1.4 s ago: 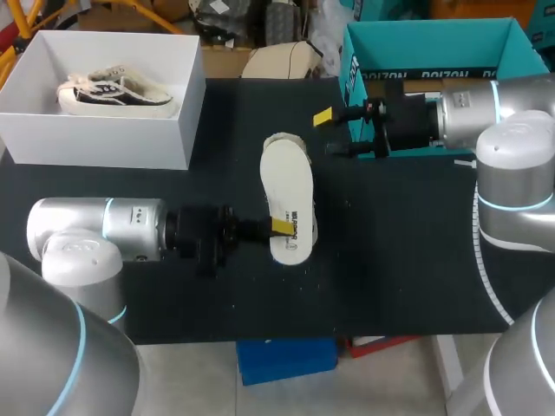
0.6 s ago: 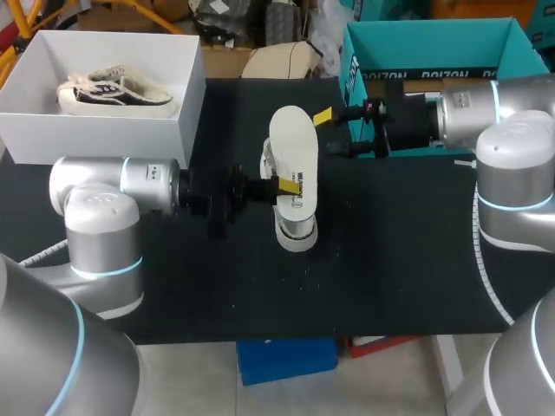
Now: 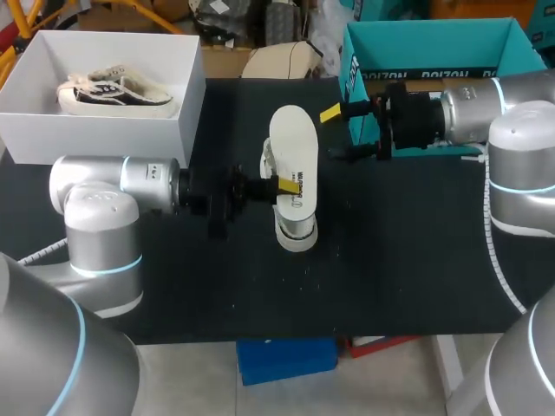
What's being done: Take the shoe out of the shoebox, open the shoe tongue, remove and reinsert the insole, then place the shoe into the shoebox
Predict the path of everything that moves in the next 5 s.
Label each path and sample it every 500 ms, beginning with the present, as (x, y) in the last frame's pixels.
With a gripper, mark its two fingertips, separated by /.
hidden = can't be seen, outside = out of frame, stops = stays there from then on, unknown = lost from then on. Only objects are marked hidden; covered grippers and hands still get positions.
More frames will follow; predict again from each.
robot's left gripper: (299, 191)/(298, 193) (299, 191)/(298, 193) (298, 191)/(298, 193) (299, 191)/(298, 193) (299, 191)/(298, 193) (298, 191)/(298, 193) (288, 185)/(282, 199) (265, 172)/(239, 197) (296, 162)/(258, 179) (309, 167)/(262, 174) (318, 161)/(267, 162)
robot's right gripper: (320, 121)/(325, 152) (311, 133)/(313, 167) (306, 143)/(307, 164) (304, 141)/(305, 156) (299, 144)/(301, 155) (297, 152)/(298, 154) stops

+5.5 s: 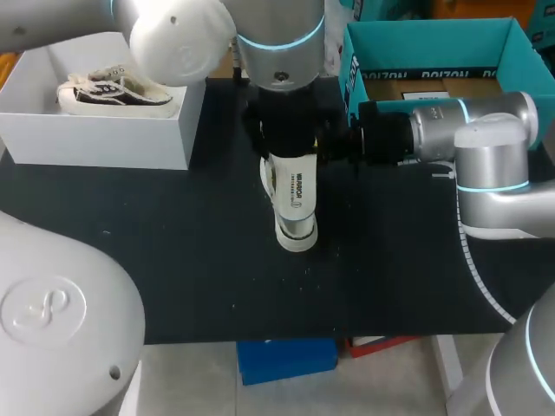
robot's left gripper: (325, 155)/(273, 157) (317, 128)/(267, 132) (318, 99)/(271, 105) (315, 83)/(269, 89) (315, 89)/(269, 94) (315, 125)/(267, 131) (319, 155)/(269, 162) (322, 171)/(271, 176) (314, 170)/(265, 177) (292, 170)/(252, 184) (275, 164)/(246, 188)

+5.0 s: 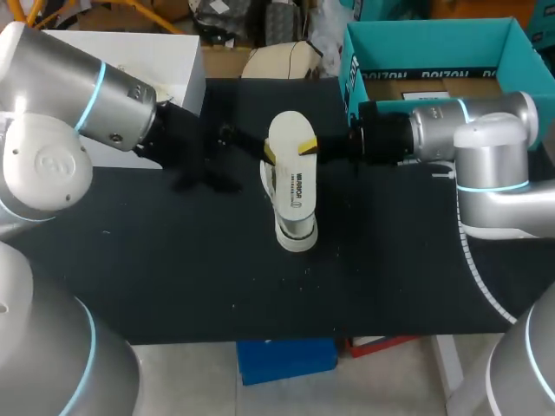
white insole with blue underside: (293, 165) (293, 165) (293, 165) (293, 165) (294, 167) (295, 172) (274, 200) (266, 227) (268, 234) (270, 239) (273, 247)
robot's left gripper: (275, 164)/(246, 188) (262, 155)/(249, 186) (269, 160)/(270, 182) (288, 160)/(288, 174) (297, 160)/(297, 168) (300, 170)/(300, 172) (279, 198)/(278, 200) (272, 225)/(271, 227) (275, 232)/(273, 234) (278, 237)/(276, 239) (278, 250)/(276, 252)
robot's right gripper: (297, 152)/(297, 153) (297, 152)/(297, 153) (297, 152)/(297, 153) (297, 152)/(297, 153) (297, 152)/(297, 153) (315, 145)/(319, 159) (345, 148)/(366, 174) (372, 162)/(394, 179) (381, 161)/(403, 176) (382, 181)/(407, 185) (385, 184)/(410, 188)

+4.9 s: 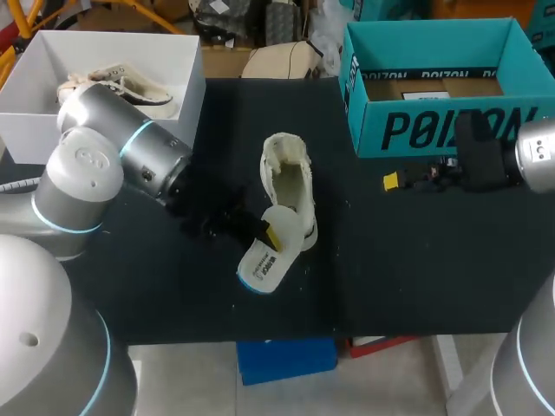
white insole with blue underside: (271, 249) (279, 239) (285, 230) (289, 221) (293, 212) (295, 212) (296, 213) (296, 209) (296, 205) (295, 199) (294, 194)
robot's left gripper: (279, 248)/(277, 251) (284, 241)/(281, 243) (294, 228)/(291, 230) (297, 218)/(295, 220) (299, 205)/(297, 207) (310, 200)/(294, 215) (302, 211)/(287, 223) (297, 224)/(296, 225) (297, 213)/(295, 215) (295, 206)/(293, 207) (291, 200)/(290, 201)

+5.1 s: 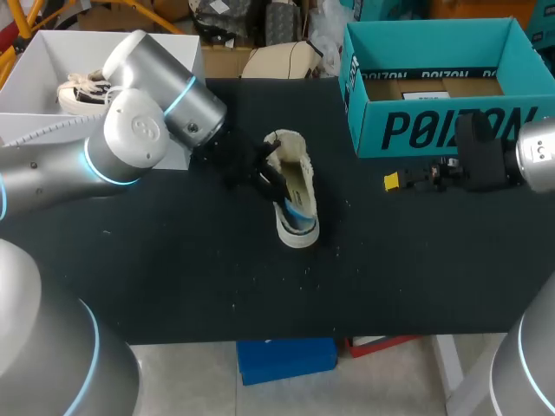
robot's left gripper: (292, 200)/(291, 201) (305, 192)/(289, 207) (292, 197)/(280, 203) (287, 215)/(287, 215) (296, 226)/(296, 226) (297, 219)/(297, 219) (290, 218)/(290, 218) (298, 228)/(298, 228) (296, 189)/(296, 189) (252, 123)/(252, 123) (277, 118)/(277, 118)

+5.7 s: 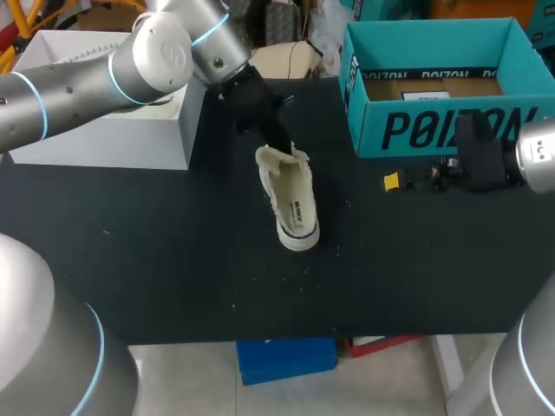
robot's left gripper: (293, 155)/(293, 155) (296, 168)/(296, 168) (299, 143)/(299, 143) (270, 147)/(270, 147) (289, 171)/(289, 171) (280, 169)/(280, 169) (274, 155)/(260, 158) (270, 140)/(235, 160) (266, 145)/(229, 170) (247, 129)/(219, 159) (225, 136)/(213, 169)

